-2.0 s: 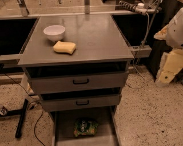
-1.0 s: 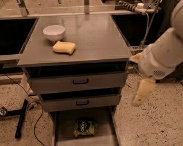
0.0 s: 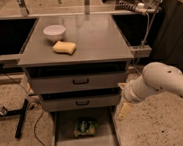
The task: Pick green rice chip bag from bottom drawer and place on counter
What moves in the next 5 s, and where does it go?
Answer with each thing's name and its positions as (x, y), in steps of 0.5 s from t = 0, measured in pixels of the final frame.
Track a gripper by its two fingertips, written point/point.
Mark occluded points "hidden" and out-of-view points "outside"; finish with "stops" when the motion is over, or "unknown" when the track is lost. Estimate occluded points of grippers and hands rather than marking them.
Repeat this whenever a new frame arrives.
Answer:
robot gripper: (118, 84)/(118, 120) (117, 87)/(117, 122) (115, 94)/(115, 126) (114, 101)/(113, 132) (113, 105)/(112, 134) (111, 107)/(110, 135) (109, 109)/(107, 135) (107, 112)/(104, 137) (103, 115)/(102, 139) (101, 115)/(100, 139) (95, 115)/(96, 139)

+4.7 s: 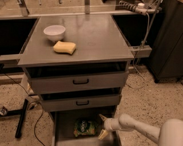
green rice chip bag: (86, 127) (86, 127) (86, 127) (86, 127) (85, 127) (85, 127) (85, 127) (85, 127) (86, 126) (90, 125) (95, 123)
robot gripper: (99, 115)/(99, 139) (93, 115)/(94, 140) (90, 116)/(92, 140) (89, 117)/(91, 139) (88, 119)/(89, 137) (87, 121)/(88, 135) (87, 121)/(88, 134) (87, 122)/(87, 133) (88, 121)/(89, 132) (92, 120)/(92, 131) (98, 118)/(98, 129)

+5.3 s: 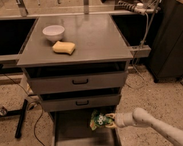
green rice chip bag: (102, 120) (111, 113) (114, 110) (114, 107) (113, 102) (115, 86) (118, 72) (116, 70) (112, 63) (109, 57) (105, 54)
robot gripper: (106, 115)/(106, 126) (115, 107)/(115, 119) (117, 105)/(118, 117) (117, 101)/(118, 114) (116, 95)/(119, 109) (118, 77)/(122, 93) (122, 63)/(126, 80) (120, 60)/(124, 77) (116, 53)/(120, 69) (111, 46)/(115, 60) (107, 43)/(111, 56)

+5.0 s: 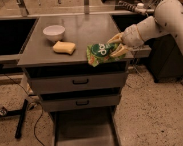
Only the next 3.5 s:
green rice chip bag: (105, 54) (105, 44) (104, 33) (101, 30) (103, 33) (104, 36) (104, 38) (104, 38)
robot gripper: (107, 43)/(111, 56) (108, 34)/(109, 46) (107, 22)/(105, 35) (106, 20)/(102, 32) (107, 24)/(103, 35) (108, 27)/(104, 38) (108, 29)/(104, 40) (108, 29)/(104, 39)

